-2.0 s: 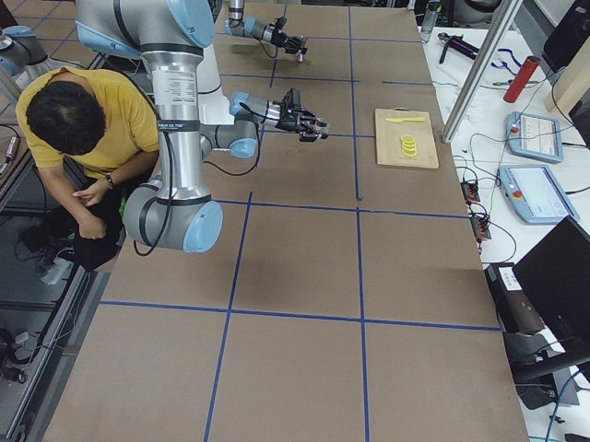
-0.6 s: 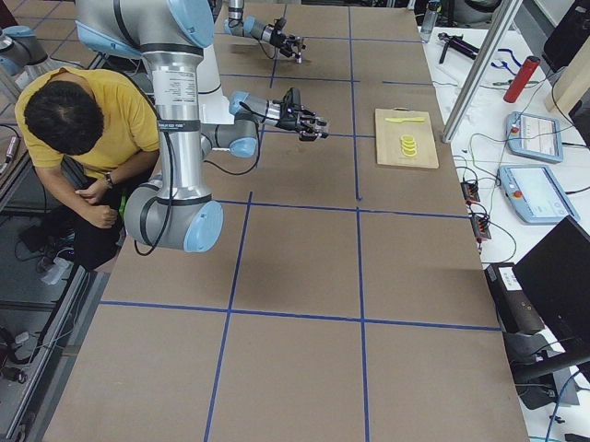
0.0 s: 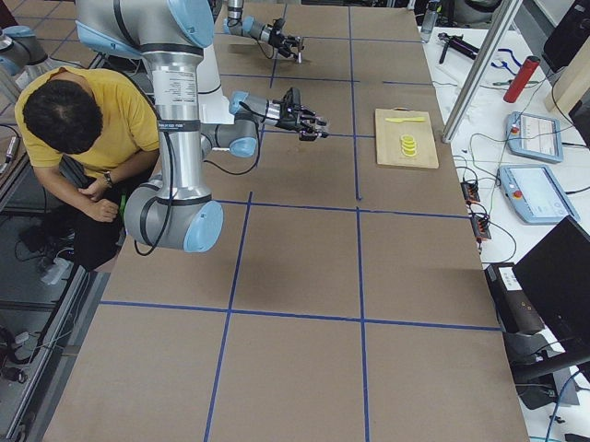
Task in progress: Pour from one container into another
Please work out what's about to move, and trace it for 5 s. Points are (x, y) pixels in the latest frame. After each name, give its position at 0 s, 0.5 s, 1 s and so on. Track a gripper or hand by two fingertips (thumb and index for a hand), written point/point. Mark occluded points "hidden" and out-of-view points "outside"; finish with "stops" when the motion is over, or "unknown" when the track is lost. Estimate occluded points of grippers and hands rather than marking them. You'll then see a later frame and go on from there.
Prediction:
hand on the left: (117, 207)/(115, 215) (113, 208)/(111, 216) (110, 212)/(106, 219) (107, 218)/(103, 225) (105, 226)/(101, 234) (105, 227)/(102, 235) (106, 225)/(103, 233) (107, 223)/(103, 231) (107, 225)/(103, 234) (104, 237)/(100, 244) (102, 238)/(98, 245)
hand on the right: (79, 191)/(88, 198) (91, 198)/(97, 206) (94, 202)/(99, 210) (90, 202)/(97, 211) (87, 199)/(94, 210) (86, 198)/(94, 209) (88, 198)/(95, 209) (90, 199)/(97, 211) (91, 200)/(98, 213) stops
robot's left gripper: (300, 56)/(294, 64) (296, 57)/(290, 65) (288, 58)/(282, 64) (289, 54)/(284, 60) (292, 49)/(287, 55) (295, 42)/(290, 48) (298, 37)/(293, 43) (302, 31)/(298, 36) (310, 21)/(305, 29) (325, 20)/(320, 30) (347, 12)/(342, 24)

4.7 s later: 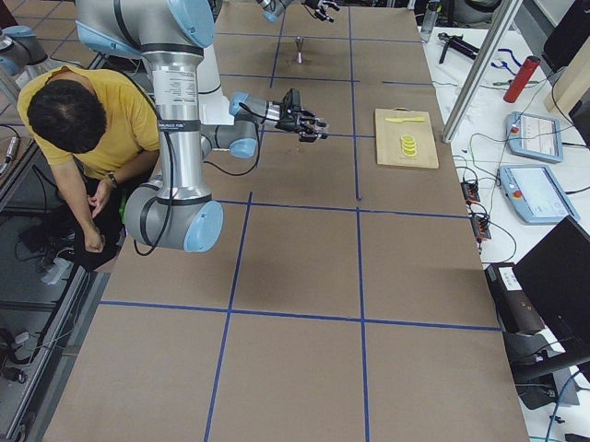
clear glass cup: (322, 128) (320, 136) (319, 143) (316, 159) (312, 177) (309, 186) (305, 192) stops
hand on the left: (103, 241)/(100, 249) (102, 235)/(98, 242) (100, 229)/(95, 236) (97, 230)/(92, 237) (94, 235)/(89, 242) (97, 235)/(92, 242) (103, 234)/(99, 241) (101, 233)/(97, 240) (96, 232)/(92, 238) (91, 230)/(87, 237) (92, 224)/(87, 230)
hand on the right: (88, 199)/(93, 216) (92, 203)/(96, 217) (96, 206)/(98, 218) (97, 206)/(98, 217) (97, 203)/(97, 215) (93, 203)/(97, 215) (87, 204)/(98, 215) (83, 203)/(97, 214) (80, 200)/(94, 213) stops
robot's left gripper: (335, 18)/(330, 29) (351, 8)/(345, 20) (348, 7)/(343, 16) (342, 7)/(339, 15) (338, 7)/(335, 14) (337, 6)/(335, 13) stops
robot's right gripper: (326, 127)/(327, 137) (326, 129)/(327, 139) (324, 141)/(325, 151) (321, 159)/(321, 168) (318, 177)/(319, 186) (313, 192)/(313, 202) (310, 193)/(311, 203) (307, 191)/(307, 201) (302, 186)/(303, 204) (292, 181)/(293, 200) (275, 184)/(277, 205)

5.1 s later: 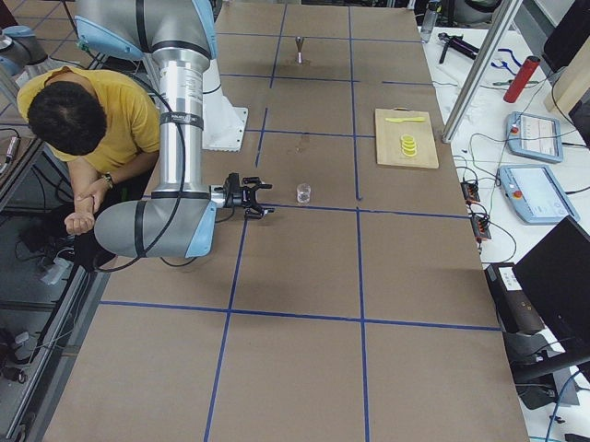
hand on the left: (92, 222)/(87, 228) (87, 222)/(82, 228) (82, 221)/(77, 228) (80, 222)/(74, 228) (88, 228)/(82, 235) (92, 232)/(86, 238) (91, 230)/(85, 237) outside outside outside outside
robot's left gripper: (332, 5)/(330, 12) (331, 5)/(329, 12) (331, 6)/(329, 12) (331, 6)/(329, 12) (332, 6)/(330, 12) (331, 7)/(329, 13) (327, 10)/(325, 15) (326, 6)/(323, 13) outside/(324, 3) stops
robot's right gripper: (272, 189)/(275, 210) (274, 204)/(278, 227) (301, 211)/(305, 234) (355, 207)/(361, 228) (398, 207)/(411, 228) (384, 227)/(401, 251) (369, 217)/(382, 245) (358, 227)/(370, 255) (345, 244)/(358, 273) (344, 249)/(353, 279) (339, 243)/(344, 273)

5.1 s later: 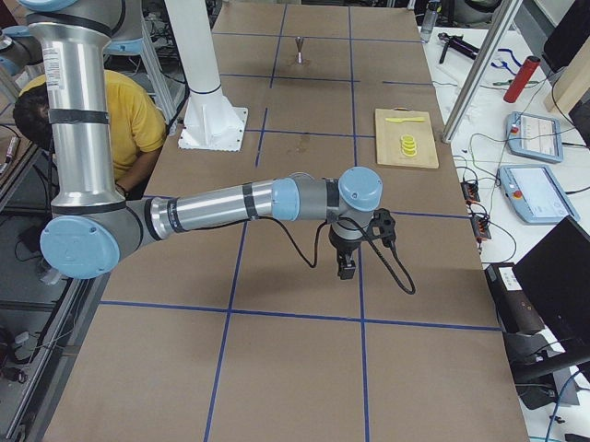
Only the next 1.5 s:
robot's right gripper: (336, 243)/(341, 273) (327, 236)/(335, 265) (321, 251)/(329, 280) (317, 254)/(322, 285)

